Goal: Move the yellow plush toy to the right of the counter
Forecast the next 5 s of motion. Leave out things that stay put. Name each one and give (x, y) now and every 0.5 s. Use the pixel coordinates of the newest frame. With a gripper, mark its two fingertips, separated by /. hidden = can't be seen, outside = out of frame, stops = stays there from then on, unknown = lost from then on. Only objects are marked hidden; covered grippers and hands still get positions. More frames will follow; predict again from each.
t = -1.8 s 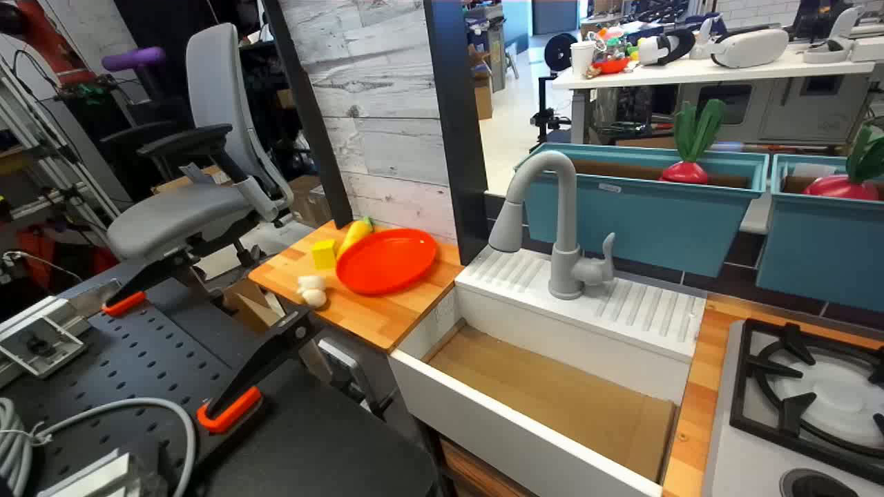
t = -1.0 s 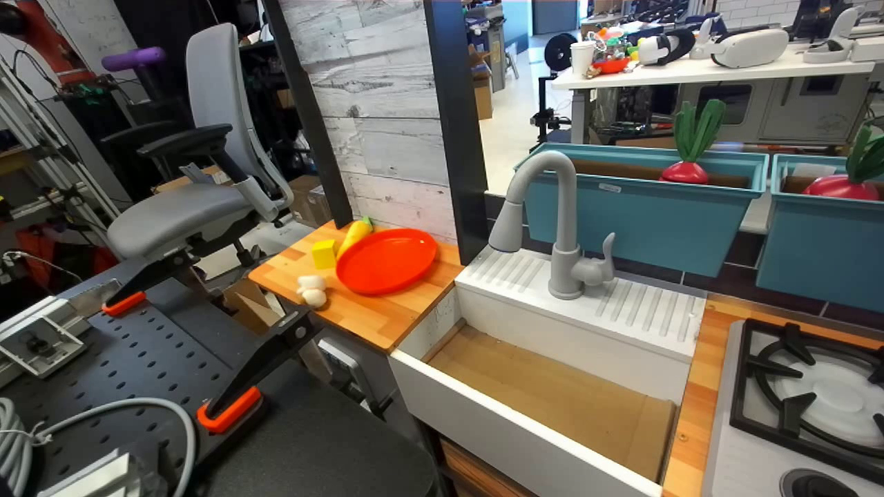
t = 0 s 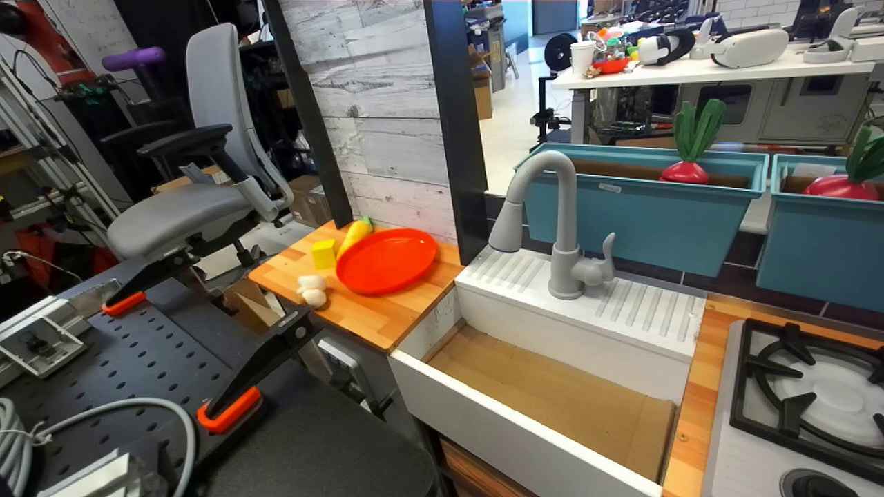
gripper: outside outside outside outside outside (301, 45)/(256, 54) (299, 181)/(259, 173) (301, 240)/(264, 227) (318, 252)/(283, 238) (322, 254)/(289, 242) (332, 254)/(301, 241)

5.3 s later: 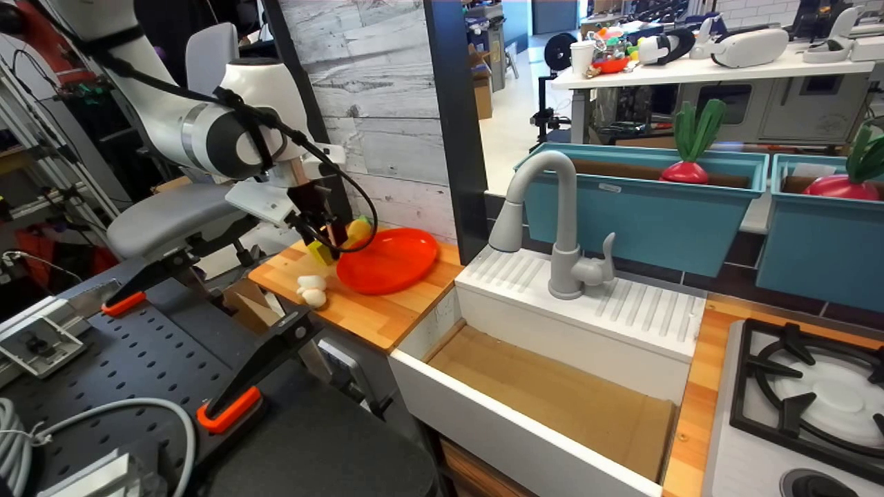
yellow plush block: (323, 253) (325, 247) (325, 247) (320, 239) (334, 225) (372, 240) (387, 278) (384, 298) (387, 304) (391, 298) (392, 298)
gripper: (337, 256)/(311, 245) (337, 254)/(326, 249) (337, 253)/(326, 249) (330, 248)/(320, 244) (350, 230)/(338, 226) (394, 249)/(382, 244) (405, 289)/(393, 282) (397, 315)/(385, 306) (403, 314)/(391, 306) (404, 309)/(393, 302) (407, 309)/(393, 300)

